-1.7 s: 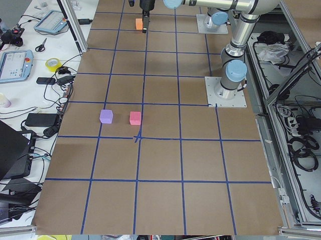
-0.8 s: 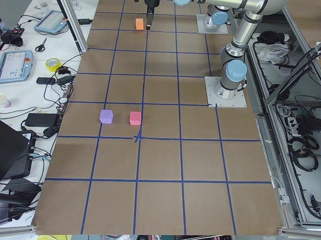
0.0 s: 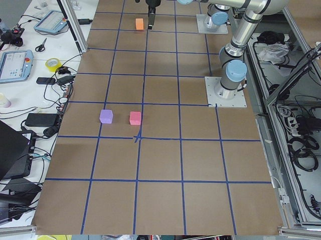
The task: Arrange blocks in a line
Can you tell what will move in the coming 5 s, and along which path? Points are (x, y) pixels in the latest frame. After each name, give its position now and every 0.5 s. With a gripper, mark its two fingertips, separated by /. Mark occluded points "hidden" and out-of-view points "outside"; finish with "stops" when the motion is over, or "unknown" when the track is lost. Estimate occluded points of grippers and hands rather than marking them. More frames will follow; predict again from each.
orange block: (139, 24) (139, 24) (139, 24) (139, 24) (139, 24) (139, 24) (139, 24) (138, 23) (138, 22) (136, 27) (133, 34)
robot's right gripper: outside outside (151, 3)/outside (144, 14)/(145, 7) (142, 20)/(143, 14) (141, 24)/(142, 18) (141, 27)/(142, 20) (140, 28)/(141, 22) (139, 27)/(139, 23) (135, 27)/(136, 23) (134, 36)/(135, 31)

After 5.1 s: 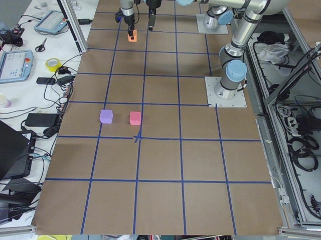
orange block: (132, 35) (133, 41) (133, 46) (133, 51) stops
robot's left gripper: (150, 31)/(150, 20) (150, 31)/(150, 20) (150, 31)/(150, 20) (150, 31)/(150, 20) (151, 31)/(151, 20) (151, 31)/(151, 20) (150, 34)/(151, 23) (152, 45)/(152, 35) (146, 54)/(146, 44) (135, 56)/(136, 47) (130, 52)/(130, 44)
robot's right gripper: (133, 39)/(134, 35) (132, 48)/(133, 43) (133, 53)/(134, 48) (134, 56)/(134, 52) (133, 57)/(134, 50) (131, 49)/(133, 42) (133, 31)/(134, 23) (142, 10)/(142, 4) outside outside outside

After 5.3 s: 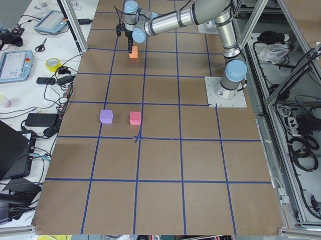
orange block: (133, 52) (133, 52) (133, 52) (133, 52) (133, 52) (133, 52) (132, 52) (130, 51) (128, 61) (125, 81) (123, 100)
robot's left gripper: (130, 53)/(131, 45) (130, 49)/(131, 41) (132, 53)/(133, 45) (133, 55)/(134, 47) (134, 56)/(134, 48) (134, 57)/(134, 49) (134, 56)/(134, 51) (132, 54)/(133, 49) (128, 61)/(128, 56) (125, 79)/(125, 73) (123, 107)/(124, 99)

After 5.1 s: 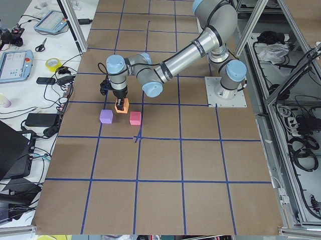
orange block: (122, 106) (121, 115) (119, 114) (119, 114) (119, 115) (119, 116) stops
robot's left gripper: (122, 112)/(124, 104) (121, 120)/(122, 112) (119, 118)/(120, 110) (118, 118)/(120, 110) (118, 119)/(120, 111) (119, 120)/(120, 113) (120, 122)/(121, 114) (120, 123)/(121, 114) (119, 124)/(121, 111) (121, 112)/(123, 100) (131, 88)/(134, 75)

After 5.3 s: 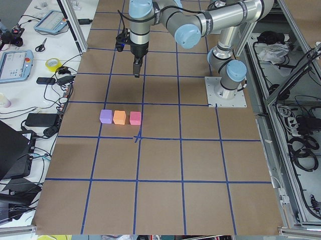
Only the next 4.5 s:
robot's left gripper: (137, 77)/(140, 64) (138, 57)/(139, 45) (140, 37)/(140, 27) (144, 32)/(144, 23) (146, 31)/(146, 21) (147, 31)/(147, 22) (147, 32)/(147, 22) (146, 30)/(147, 19) stops

